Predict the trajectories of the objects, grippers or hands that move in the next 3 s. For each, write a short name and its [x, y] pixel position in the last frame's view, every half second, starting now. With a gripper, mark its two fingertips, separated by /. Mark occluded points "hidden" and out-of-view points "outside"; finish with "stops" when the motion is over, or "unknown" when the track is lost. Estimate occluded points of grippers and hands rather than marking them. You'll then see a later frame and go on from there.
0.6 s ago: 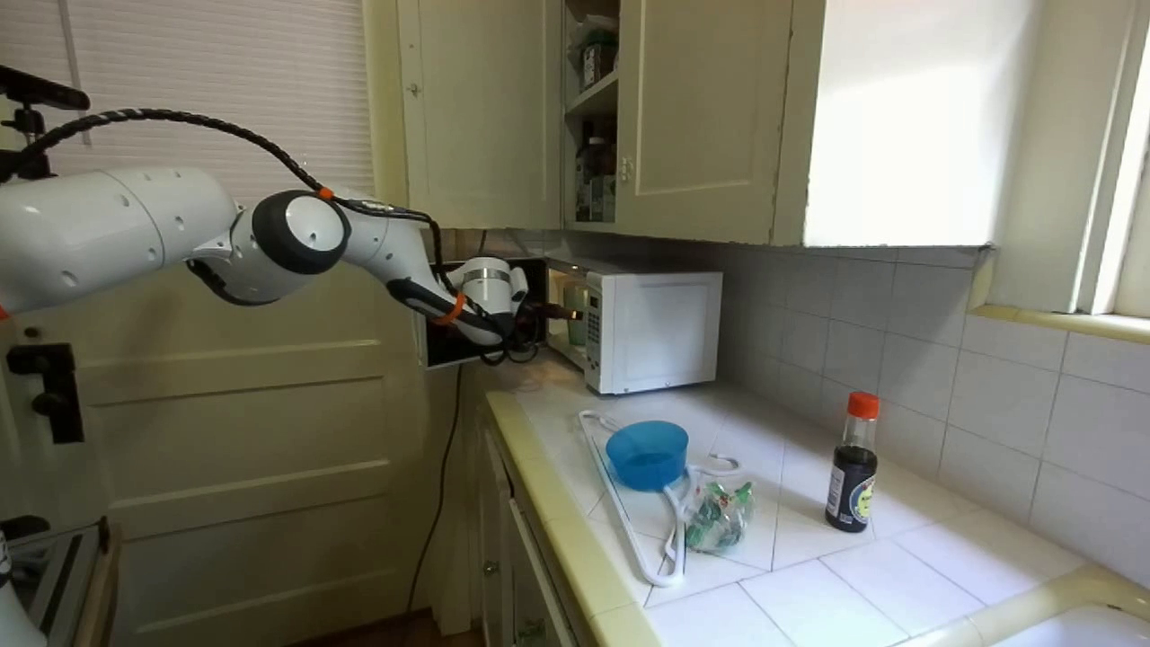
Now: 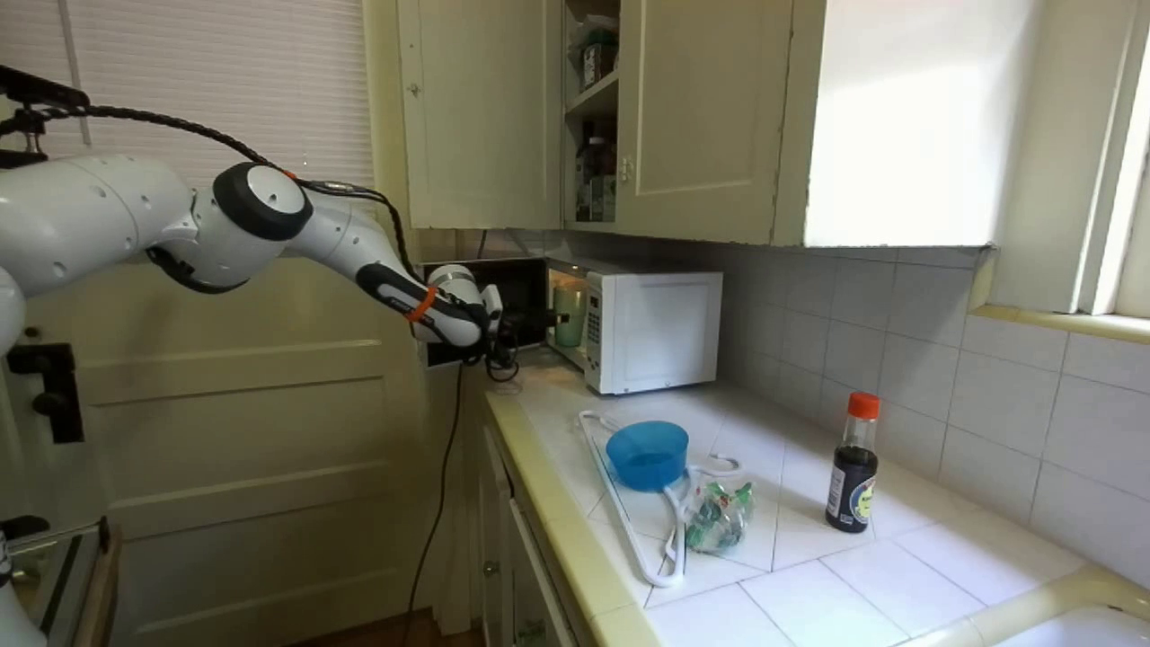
green plastic cup: [570, 316] [552, 339] [537, 363] [560, 383] [557, 381] [548, 375] [541, 370]
gripper: [567, 317]/[554, 313] [557, 298]/[547, 297] [542, 292]/[534, 291] [528, 300]/[515, 295] [515, 344]/[502, 331] [520, 383]/[506, 365] [496, 412]/[478, 393]

